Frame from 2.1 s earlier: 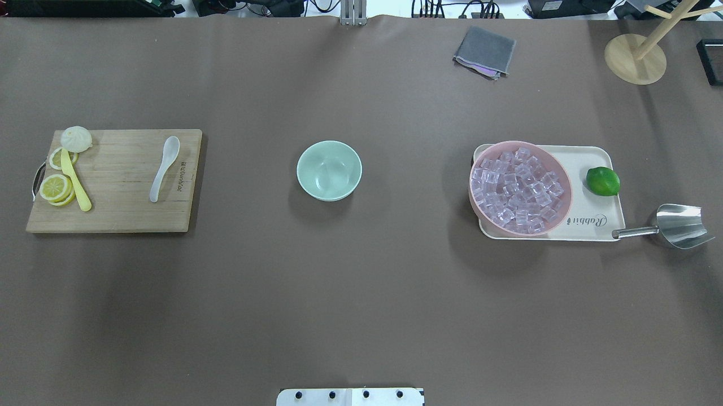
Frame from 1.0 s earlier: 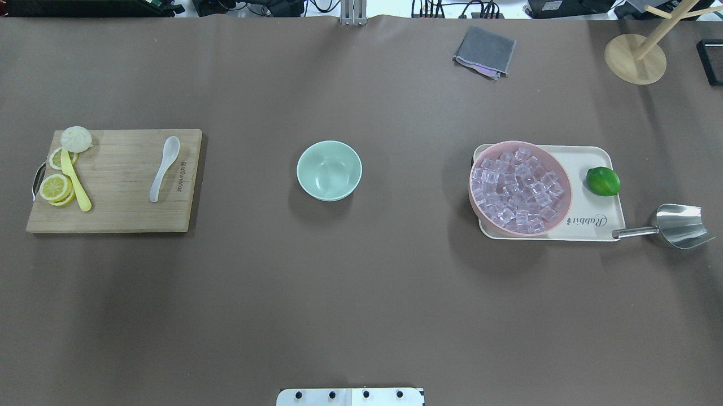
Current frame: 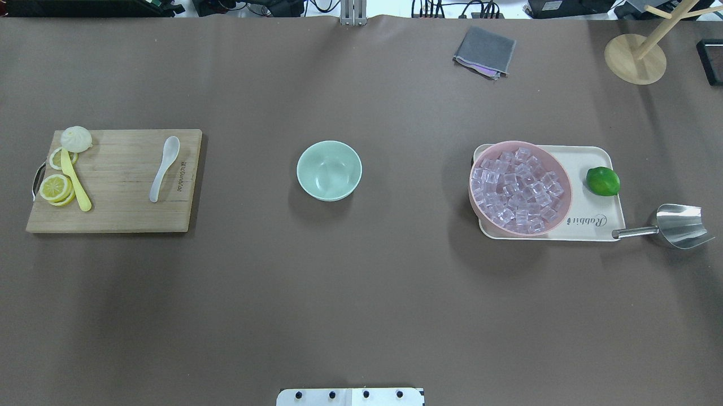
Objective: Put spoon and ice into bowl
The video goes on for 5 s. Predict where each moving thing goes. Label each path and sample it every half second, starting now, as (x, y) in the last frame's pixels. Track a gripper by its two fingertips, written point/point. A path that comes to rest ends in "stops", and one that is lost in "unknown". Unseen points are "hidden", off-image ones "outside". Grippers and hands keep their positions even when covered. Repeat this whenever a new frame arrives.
robot's left gripper: outside outside outside outside outside (10, 89)/(48, 101) (106, 111)/(144, 122) (142, 144)/(182, 156) (140, 156)/(175, 166) (147, 162)/(169, 167) (149, 168)/(169, 173)
robot's right gripper: outside outside outside outside outside outside (704, 121)/outside (668, 112)/(712, 113) (628, 111)/(672, 113) (606, 113)/(649, 115) (603, 113)/(646, 115)

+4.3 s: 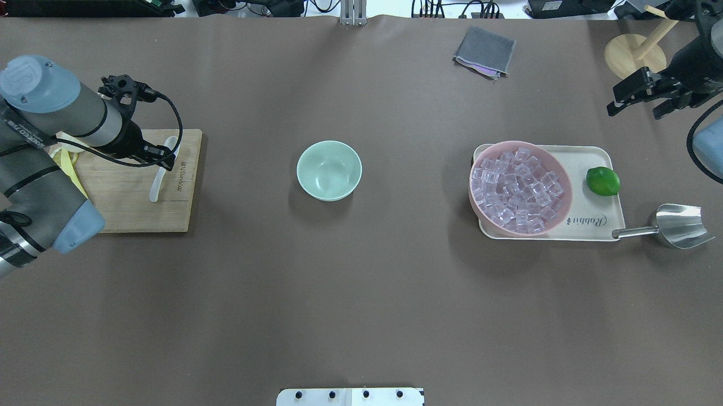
white spoon: (165, 166) (165, 166) (165, 166) (169, 161) (177, 150) (193, 136) (215, 119) (219, 115) stops
robot's left gripper: (145, 160)/(172, 167) (148, 165)/(168, 171) (153, 172)/(171, 177) (158, 177)/(164, 178) (165, 170)/(171, 172) (193, 142)/(200, 143) (211, 130)/(219, 131) stops
robot's right gripper: (610, 113)/(653, 115) (604, 112)/(647, 114) (603, 113)/(646, 115) (602, 113)/(645, 115) (599, 111)/(643, 112) (563, 127)/(608, 126) (520, 153)/(563, 149) (479, 165)/(518, 153) (466, 162)/(502, 144) (474, 175)/(502, 147) (499, 187)/(519, 159)

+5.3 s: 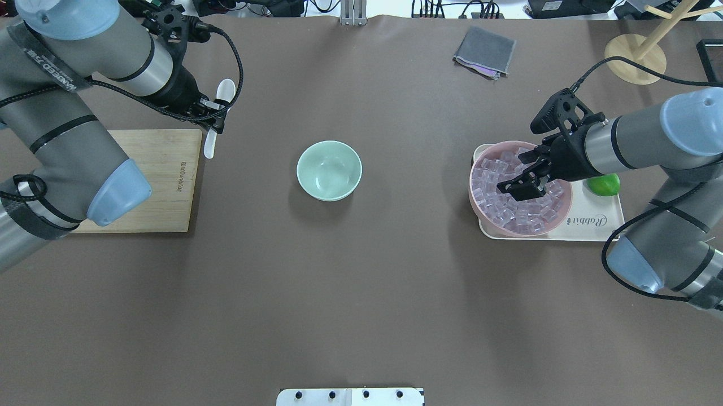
robot's right gripper: (502, 188)/(519, 164) (498, 197)/(512, 174) (497, 199)/(508, 180) (490, 204)/(500, 186) (478, 206)/(488, 188) (476, 206)/(487, 188) (477, 200)/(488, 182) (476, 194)/(487, 176) (477, 193)/(487, 177) (475, 192)/(485, 178) (475, 192)/(481, 182)

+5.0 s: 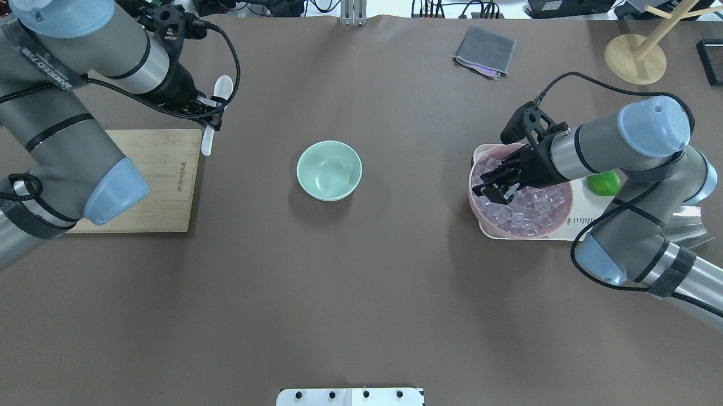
white spoon: (217, 112) (217, 112) (218, 111) (247, 116) (292, 133) (309, 155) (320, 171) (329, 185) stops
clear ice cube: (479, 194) (479, 186) (483, 178) (486, 154) (473, 124) (454, 119) (440, 122) (427, 128) (381, 152) (342, 176) (337, 179)
robot's left gripper: (210, 125)/(218, 126) (210, 125)/(218, 126) (213, 123)/(221, 125) (245, 125)/(252, 126) (287, 147)/(295, 147) (303, 169)/(311, 170) (310, 174)/(322, 176) (303, 157)/(329, 160) (256, 123)/(298, 127) (234, 107)/(276, 109) (229, 107)/(271, 109)
robot's right gripper: (475, 192)/(481, 182) (475, 190)/(480, 182) (485, 175)/(491, 167) (500, 148)/(506, 142) (470, 118)/(480, 118) (450, 113)/(460, 113) (440, 117)/(451, 118) (422, 124)/(432, 124) (368, 155)/(380, 153) (337, 173)/(349, 171) (326, 170)/(350, 166)

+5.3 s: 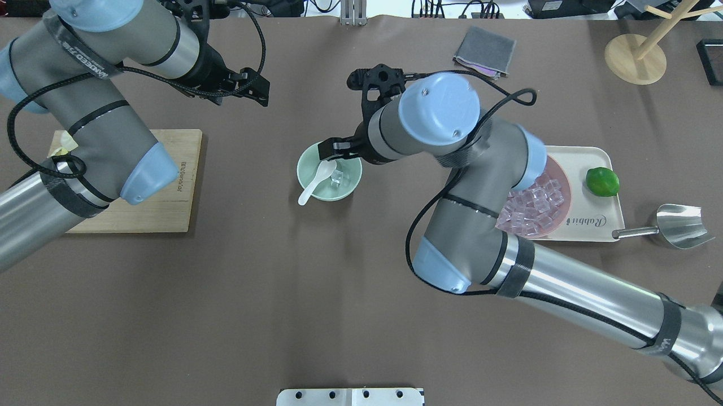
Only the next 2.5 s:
robot's left gripper: (222, 100)/(264, 101) (155, 77)/(195, 82) (14, 56)/(55, 69) outside outside outside
robot's right gripper: (335, 154)/(379, 150) (463, 121)/(507, 119) (637, 133)/(678, 121) outside outside outside

